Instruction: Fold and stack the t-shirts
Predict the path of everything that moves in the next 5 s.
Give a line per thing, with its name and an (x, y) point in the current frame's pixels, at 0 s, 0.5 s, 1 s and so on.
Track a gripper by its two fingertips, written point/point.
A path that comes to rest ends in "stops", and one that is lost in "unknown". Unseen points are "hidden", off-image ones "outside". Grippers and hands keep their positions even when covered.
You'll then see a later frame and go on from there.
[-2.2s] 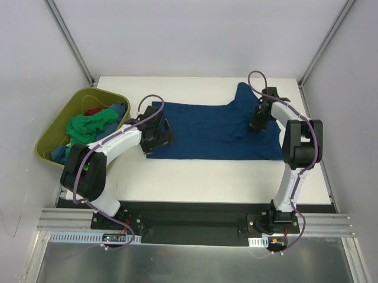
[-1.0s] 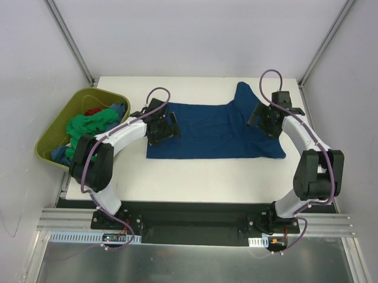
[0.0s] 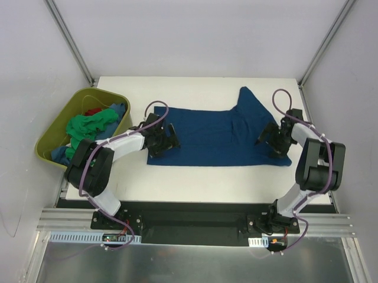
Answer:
dark blue t-shirt: (221, 134) (219, 160) (217, 163) (217, 164) (217, 164) (217, 164) (217, 165) (217, 165) (217, 168) (216, 175) (214, 178)
robot's left gripper: (161, 156)/(178, 148) (157, 182)/(174, 173) (151, 149)/(170, 141) (145, 124)/(159, 119) (146, 130)/(155, 128) (150, 133)/(151, 133) (149, 136)/(149, 136) (149, 136)/(149, 135) (149, 147)/(150, 147) (143, 159)/(144, 159) (142, 165)/(143, 165)
robot's right gripper: (255, 145)/(270, 156) (257, 171)/(271, 185) (272, 145)/(290, 157) (250, 106)/(269, 108) (236, 109)/(253, 109) (237, 111)/(251, 111) (243, 115)/(245, 115) (243, 116)/(243, 116) (257, 131)/(257, 131) (266, 151)/(266, 151) (269, 168)/(269, 168)

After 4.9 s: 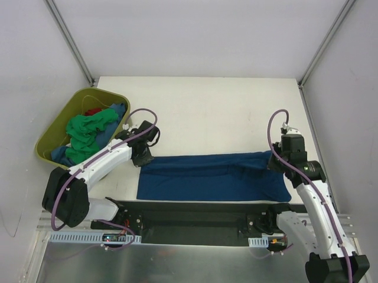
dark blue t-shirt: (214, 177) (214, 178) (214, 178) (214, 178) (214, 178) (214, 178) (214, 178) (215, 178) (210, 159) (208, 141) (205, 140)
robot's left gripper: (143, 164)/(144, 163) (130, 176)/(150, 169) (144, 169)/(165, 163) (144, 175)/(164, 170) (144, 175)/(164, 170) (144, 175)/(164, 170) (143, 175)/(164, 170) (147, 176)/(167, 171) (154, 177)/(174, 172) (200, 183)/(219, 180) (216, 187)/(236, 186)
robot's right gripper: (269, 163)/(270, 163) (257, 181)/(279, 189) (245, 169)/(263, 175) (251, 177)/(262, 181) (253, 175)/(253, 175) (233, 189)/(233, 189) (216, 186)/(236, 183) (240, 184)/(260, 191) (239, 146)/(256, 154) (218, 101)/(232, 108) (189, 93)/(201, 100)

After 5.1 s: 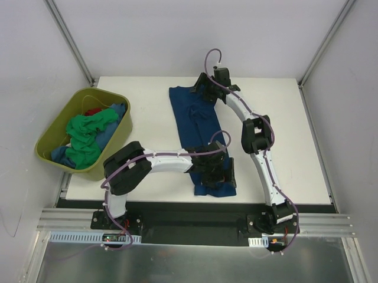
dark blue t-shirt: (203, 140) (203, 144) (202, 146) (202, 146) (202, 146) (202, 147) (201, 148) (201, 134) (201, 129) stops
robot's left gripper: (215, 189)/(234, 187) (206, 195)/(225, 193) (196, 189)/(217, 192) (163, 200)/(183, 201) (173, 200)/(181, 200) (181, 203)/(182, 203) (176, 207)/(177, 207) (186, 161)/(186, 160) (186, 136)/(186, 136) (176, 137)/(192, 131) (163, 155)/(180, 149)
robot's right gripper: (191, 92)/(203, 99) (198, 91)/(211, 99) (205, 73)/(222, 77) (227, 159)/(246, 163) (219, 198)/(235, 198) (220, 204)/(223, 204) (219, 210)/(219, 210) (224, 164)/(224, 164) (217, 138)/(217, 138) (209, 134)/(224, 138) (195, 142)/(212, 143)

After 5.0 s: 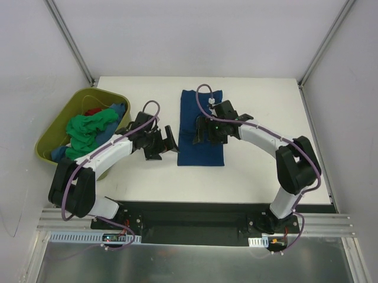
dark blue t-shirt: (201, 129) (200, 122) (200, 122) (200, 122) (199, 123) (199, 148) (203, 145) (205, 141) (204, 134) stops
robot's left gripper: (162, 157)/(179, 150) (159, 165)/(176, 157) (169, 155)/(179, 151) (178, 155)/(180, 154) (179, 156)/(180, 156) (177, 183)/(178, 183) (182, 162)/(183, 162) (181, 129)/(181, 129) (182, 115)/(183, 115) (181, 118)/(182, 118) (177, 117)/(193, 110)
robot's right gripper: (194, 142)/(211, 143) (188, 122)/(204, 125) (212, 148)/(229, 153) (211, 152)/(226, 158) (216, 157)/(216, 157) (217, 184)/(217, 184) (232, 168)/(232, 168) (232, 131)/(232, 131) (226, 115)/(227, 115) (221, 116)/(222, 117) (214, 109)/(228, 117)

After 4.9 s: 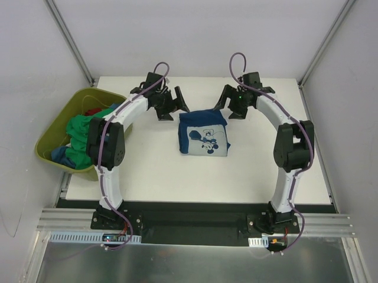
dark blue t-shirt: (204, 134) (204, 133) (203, 133) (202, 134) (202, 133) (202, 133) (202, 133) (202, 133) (216, 130) (247, 117) (262, 116)
robot's left gripper: (175, 118)/(190, 111) (197, 141)/(214, 138) (188, 160)/(205, 155) (189, 149)/(205, 146) (178, 157)/(195, 154) (168, 160)/(186, 157) (162, 159)/(179, 154) (158, 159)/(175, 154) (157, 160)/(175, 154) (159, 151)/(176, 145) (156, 148)/(175, 142)
robot's right gripper: (214, 110)/(229, 117) (201, 105)/(214, 113) (199, 109)/(211, 118) (203, 106)/(216, 113) (202, 139)/(215, 147) (203, 137)/(218, 142) (212, 125)/(229, 125) (215, 130)/(220, 129) (228, 127)/(229, 127) (260, 113)/(261, 113) (278, 113)/(279, 113)

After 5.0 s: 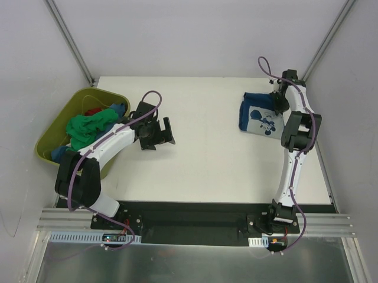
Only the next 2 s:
dark blue t-shirt: (263, 116) (279, 121) (283, 119) stops
robot's right gripper: (279, 114)/(280, 114) (294, 119)/(295, 119) (301, 113)/(302, 113) (293, 114)/(311, 110) (268, 108)/(291, 109)

